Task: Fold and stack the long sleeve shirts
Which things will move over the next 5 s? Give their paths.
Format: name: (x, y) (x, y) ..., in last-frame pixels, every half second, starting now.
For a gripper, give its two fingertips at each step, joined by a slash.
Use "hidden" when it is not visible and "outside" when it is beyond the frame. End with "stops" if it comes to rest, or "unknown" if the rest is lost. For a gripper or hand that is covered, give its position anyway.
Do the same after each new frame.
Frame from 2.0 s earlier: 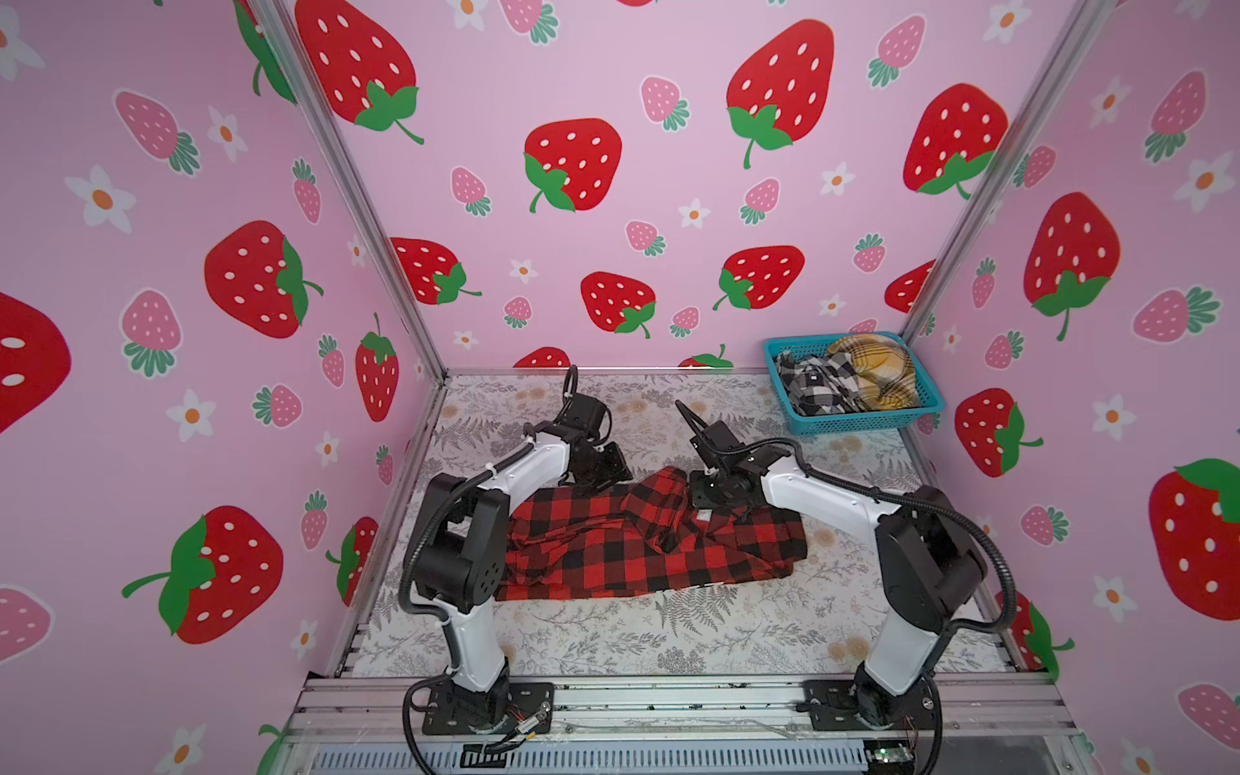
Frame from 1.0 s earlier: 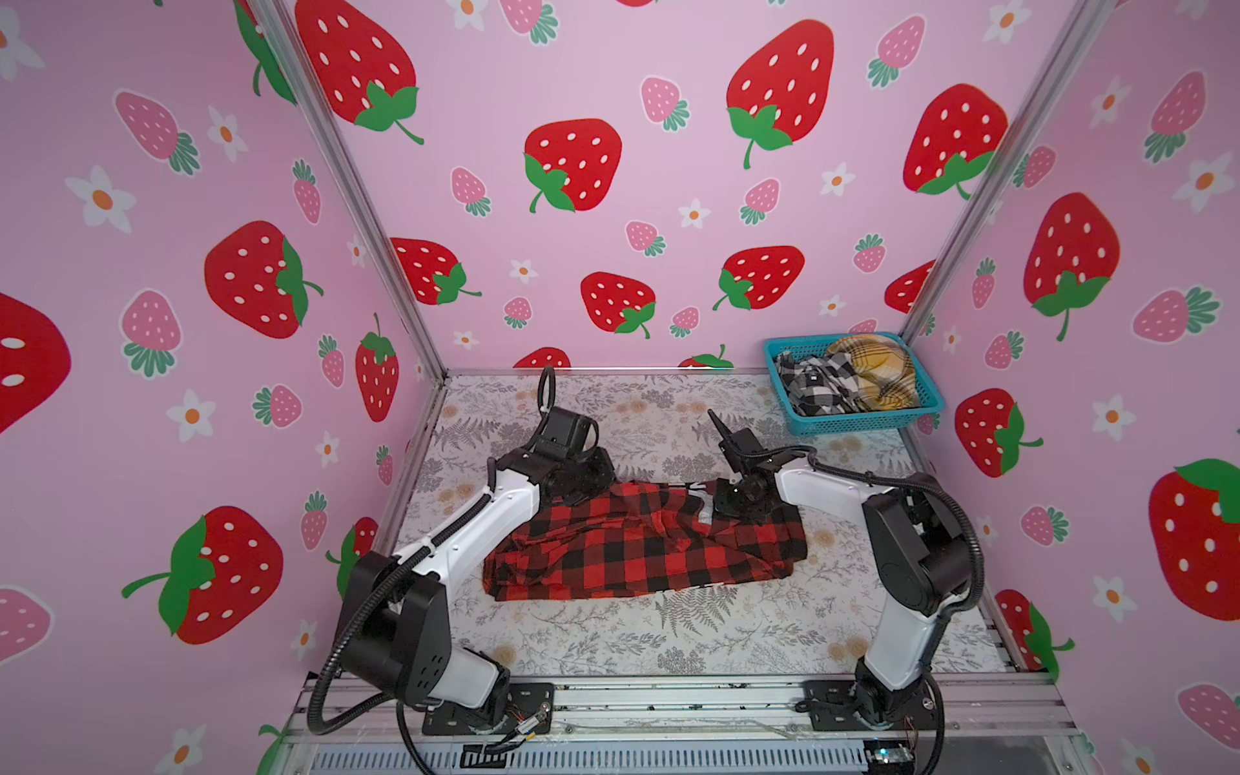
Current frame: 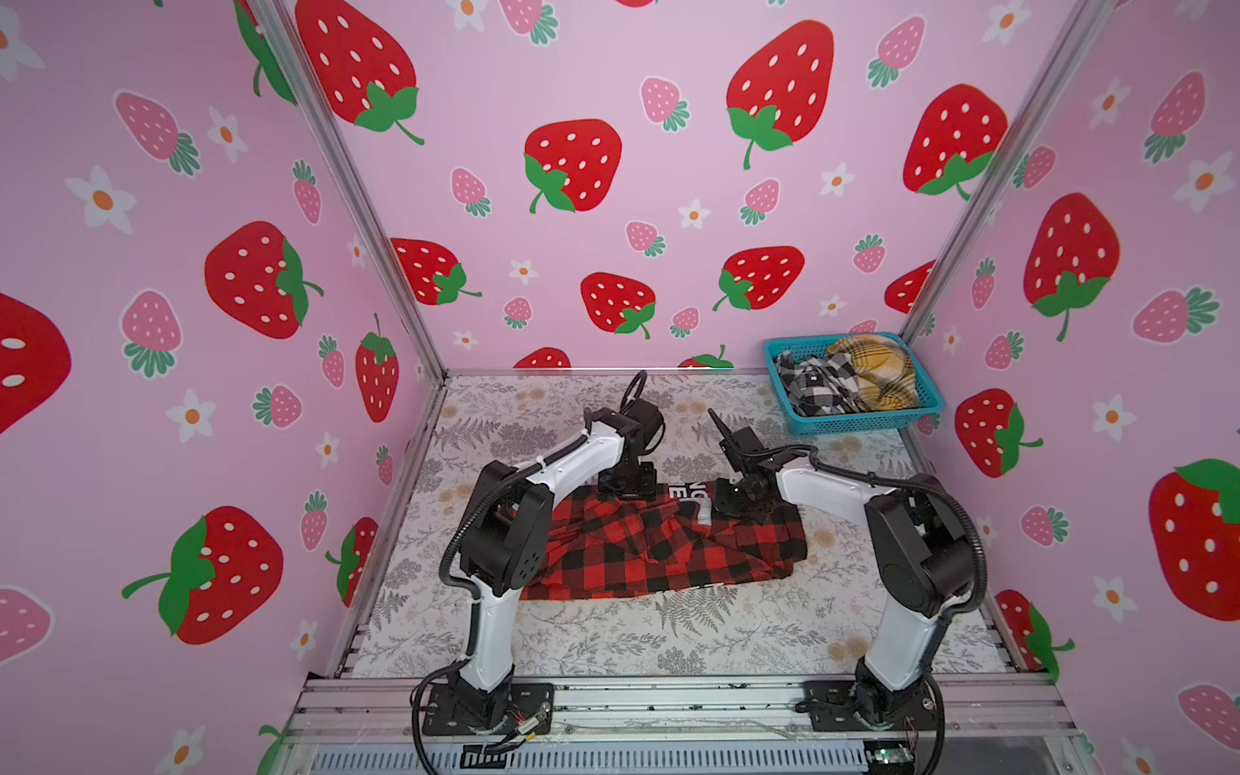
robot's left gripper: (616, 499)/(646, 499) (621, 492)/(621, 492) (557, 523)/(574, 513) (543, 514)/(568, 492) (531, 537)/(550, 519) (548, 511)/(549, 510) (542, 470)/(542, 470) (527, 509)/(527, 509) (516, 496)/(516, 495) (499, 545)/(520, 520) (533, 510)/(545, 500)
robot's right gripper: (717, 509)/(726, 511) (720, 507)/(729, 510) (718, 508)/(727, 511) (717, 509)/(726, 512) (716, 508)/(725, 511) (712, 500)/(725, 504) (741, 481)/(764, 490) (745, 493)/(765, 500) (743, 493)/(761, 499) (740, 480)/(765, 488) (720, 566)/(741, 568)

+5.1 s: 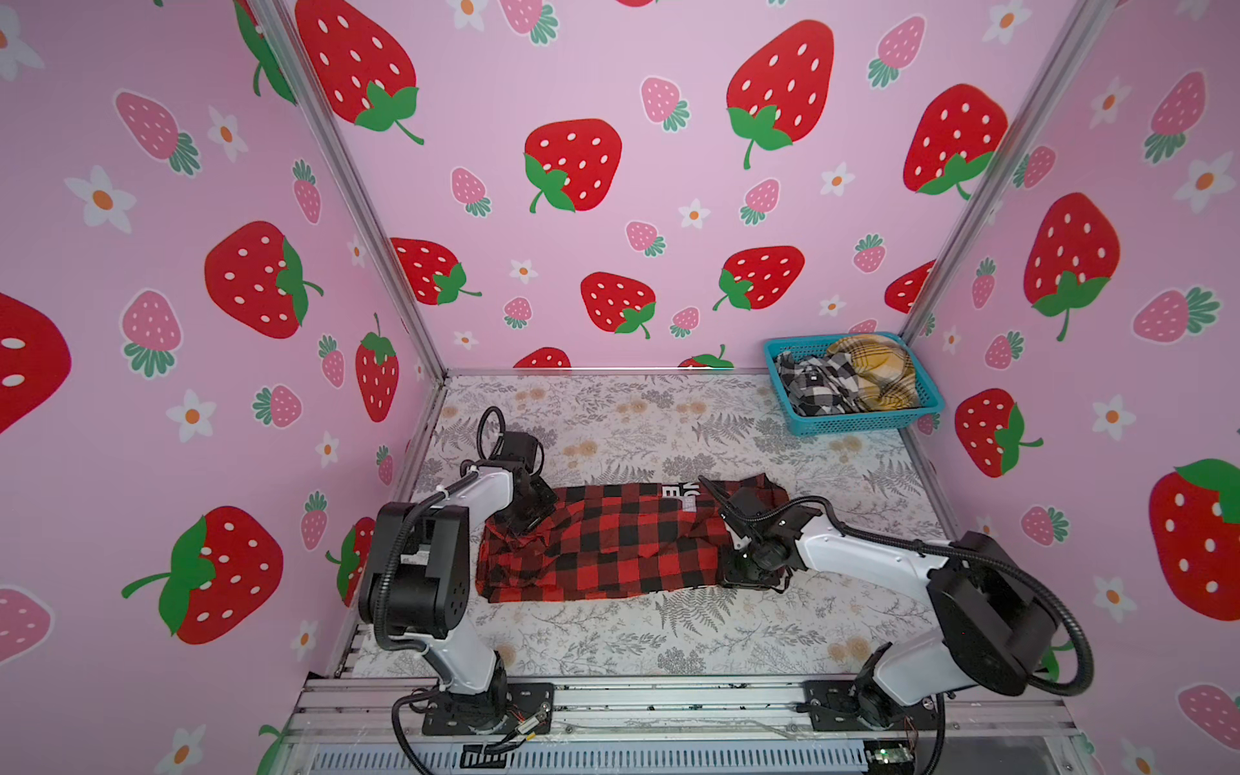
red and black plaid shirt: (635, 539) (612, 504) (620, 502) stops
robot's left gripper: (540, 520)/(548, 513) (545, 519)/(551, 514) (552, 523)/(571, 509) (534, 555)/(552, 542) (541, 550)/(551, 542) (533, 540)/(533, 540) (522, 552)/(522, 552) (516, 564)/(539, 546) (518, 572)/(544, 552) (520, 576)/(542, 561) (533, 568)/(533, 568)
robot's right gripper: (717, 579)/(737, 582) (719, 476)/(734, 481) (669, 468)/(686, 470) (653, 507)/(669, 509) (656, 508)/(670, 510) (664, 510)/(678, 513) (664, 508)/(678, 511) (650, 433)/(677, 438) (653, 425)/(680, 428) (656, 430)/(662, 431) (676, 430)/(676, 430)

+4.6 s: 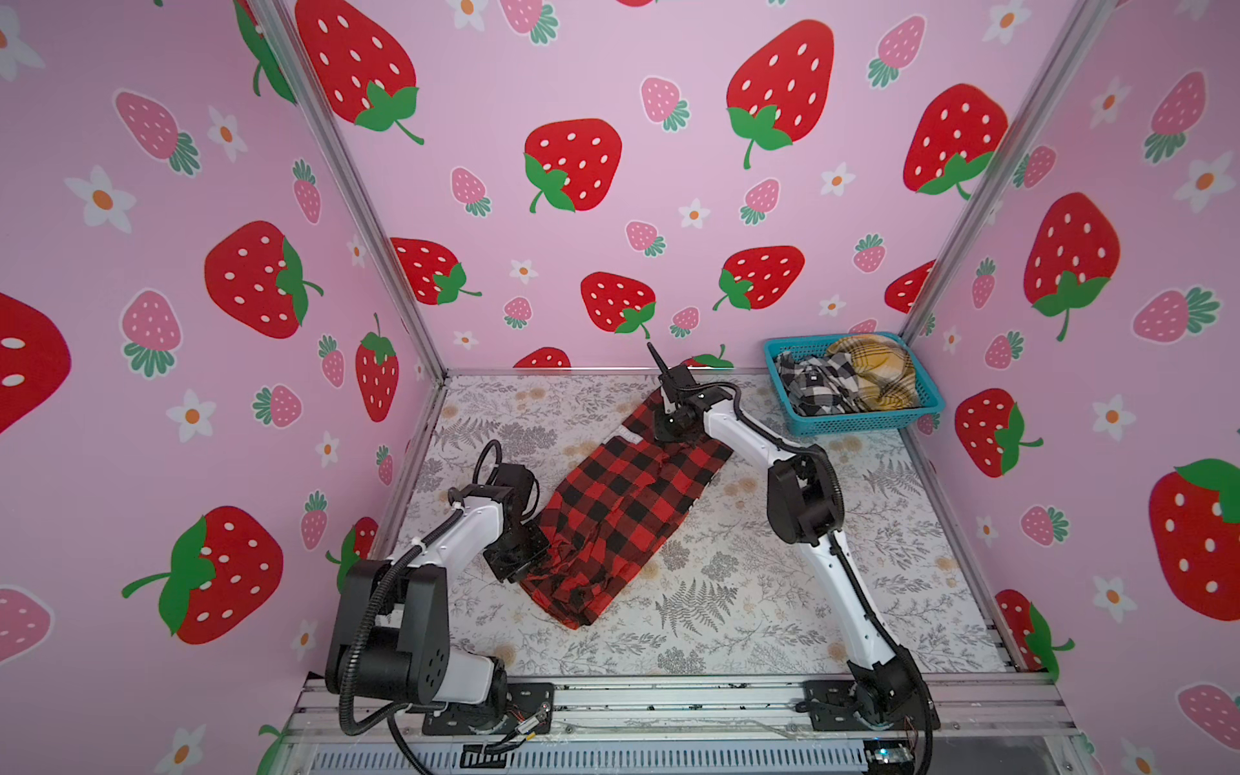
red and black plaid shirt: (622, 502) (624, 504) (626, 506) (627, 507) (634, 517) stops
robot's left gripper: (525, 575)/(538, 566) (535, 568)/(535, 568) (540, 583)/(541, 581) (525, 568)/(555, 547) (542, 573)/(549, 568) (530, 567)/(554, 551) (542, 563)/(542, 563) (538, 570)/(538, 570) (539, 580)/(539, 580) (543, 517)/(558, 508) (550, 558)/(558, 554)
robot's right gripper: (660, 433)/(662, 433) (681, 431)/(681, 431) (676, 431)/(697, 436) (674, 444)/(694, 446) (700, 480)/(717, 484) (685, 416)/(713, 420) (705, 435)/(707, 435) (732, 445)/(732, 445) (723, 458)/(728, 460) (711, 455)/(730, 459) (703, 509)/(714, 512)

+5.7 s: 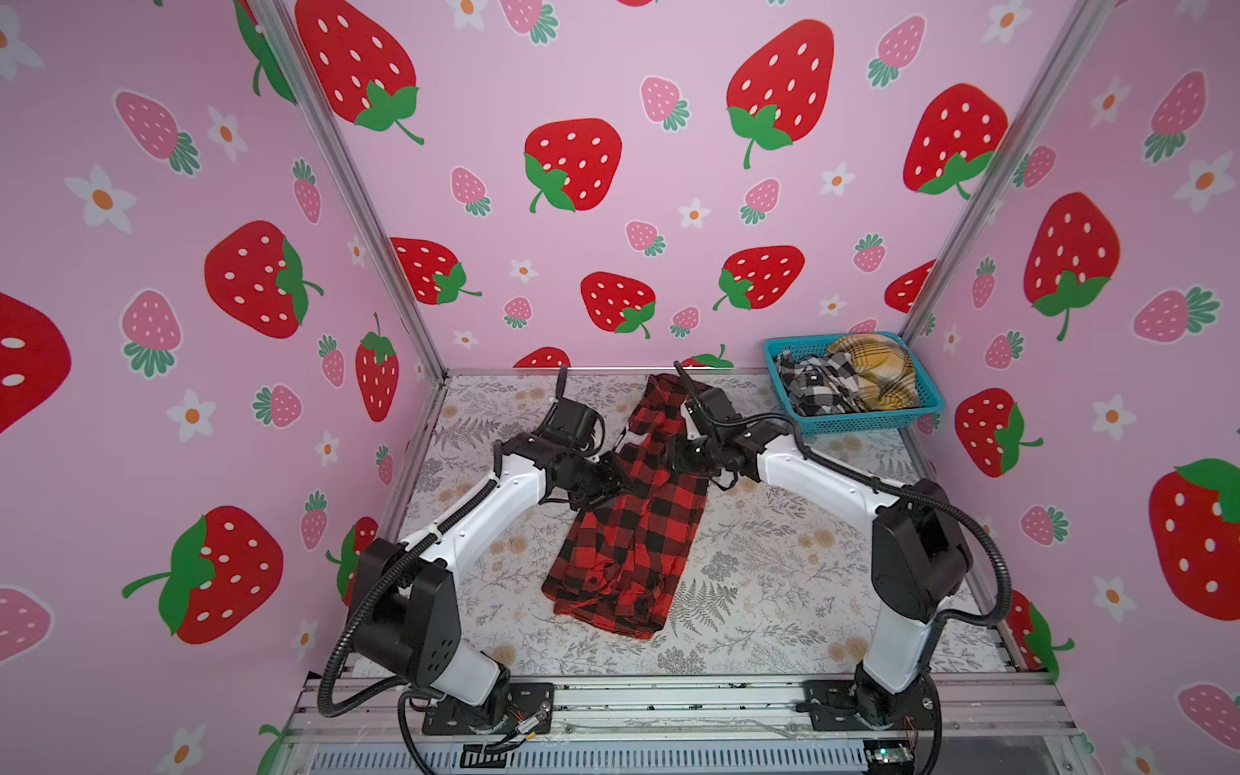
red and black plaid shirt: (637, 513) (650, 516) (665, 518) (670, 519) (670, 519) (671, 518) (673, 516) (675, 515) (676, 516) (678, 524) (678, 449)
robot's left gripper: (616, 498)/(632, 489) (588, 548)/(599, 540) (633, 575)/(650, 569) (583, 582)/(610, 568) (589, 614)/(615, 599) (601, 620)/(625, 606) (620, 617)/(630, 613) (629, 615)/(629, 615) (634, 612)/(635, 611) (637, 617)/(638, 617) (645, 461)/(661, 450)
robot's right gripper: (658, 459)/(678, 464) (633, 505)/(649, 510) (678, 495)/(697, 500) (712, 565)/(742, 572) (706, 608)/(729, 617) (705, 609)/(723, 619) (707, 611)/(718, 617) (712, 612)/(716, 613) (712, 609)/(715, 610) (717, 610)/(720, 611) (705, 446)/(721, 456)

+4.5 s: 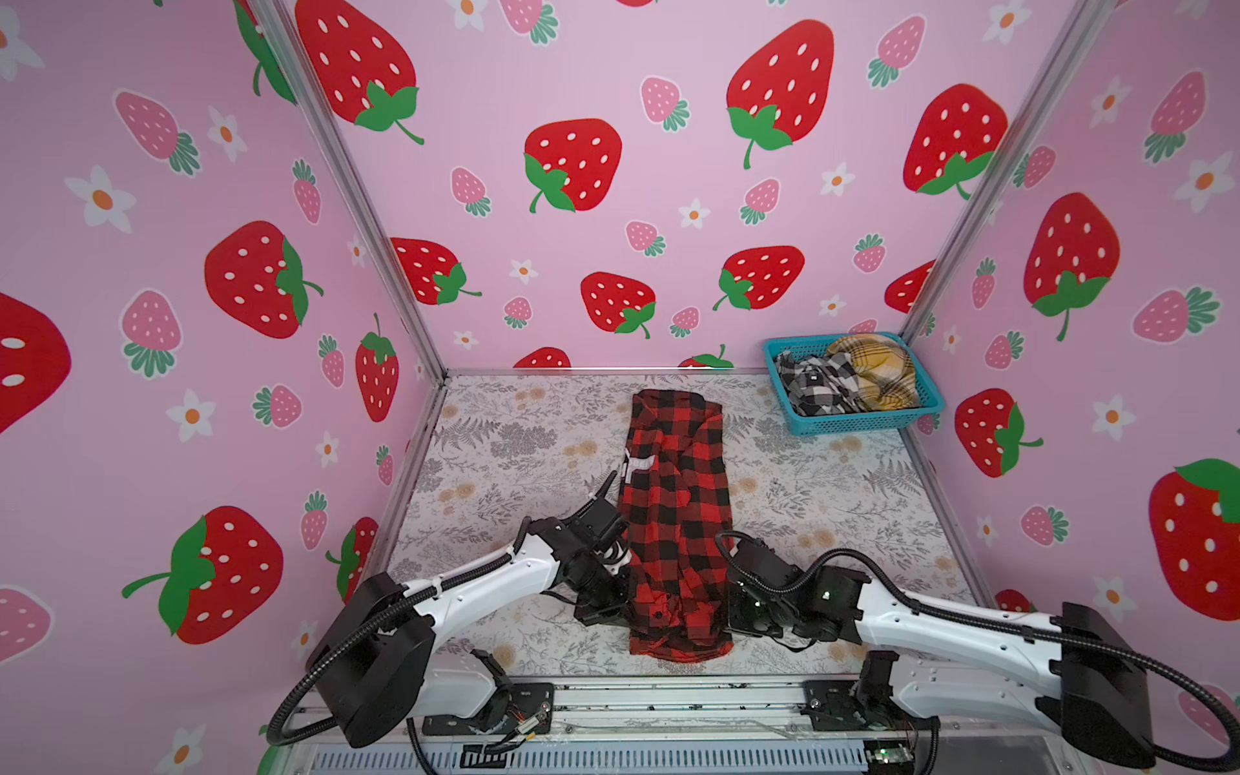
red and black plaid shirt: (678, 529) (678, 449) (678, 449) (678, 449) (676, 466) (674, 477) (672, 495) (670, 518) (668, 537) stops
robot's left gripper: (636, 621)/(637, 621) (647, 470)/(659, 463) (619, 423)/(641, 409) (655, 478)/(668, 472) (637, 531)/(650, 525) (641, 488)/(652, 482) (641, 464)/(650, 458) (615, 527)/(629, 520) (632, 528)/(644, 524) (631, 544)/(637, 541) (663, 523)/(671, 520)
robot's right gripper: (717, 615)/(720, 616) (709, 460)/(720, 467) (709, 402)/(734, 411) (707, 465)/(719, 469) (715, 529)/(725, 530) (707, 503)/(716, 505) (696, 471)/(702, 473) (696, 513)/(704, 515) (689, 526)/(701, 529) (700, 565)/(707, 567) (695, 542)/(724, 550)

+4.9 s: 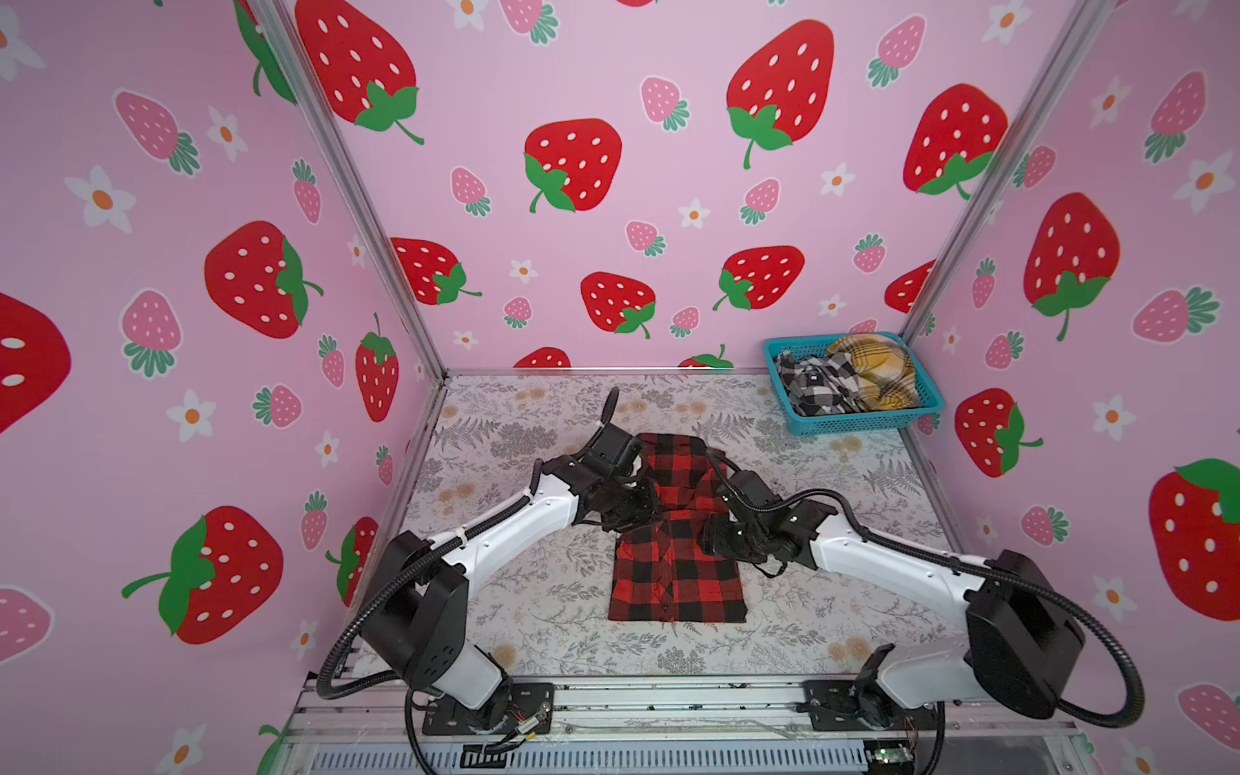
robot's left gripper: (652, 519)/(662, 516) (670, 539)/(674, 537) (660, 520)/(671, 517) (661, 542)/(665, 541) (664, 543)/(669, 542) (665, 543)/(672, 542) (668, 597)/(672, 596) (593, 564)/(619, 557) (577, 607)/(604, 592) (593, 617)/(617, 602) (594, 619)/(618, 604)
robot's right gripper: (698, 539)/(725, 547) (699, 582)/(711, 584) (698, 564)/(706, 566) (718, 518)/(725, 520) (713, 520)/(728, 523) (718, 514)/(751, 523) (732, 566)/(761, 576) (738, 598)/(765, 607) (734, 595)/(761, 605) (730, 603)/(754, 612) (733, 610)/(745, 615)

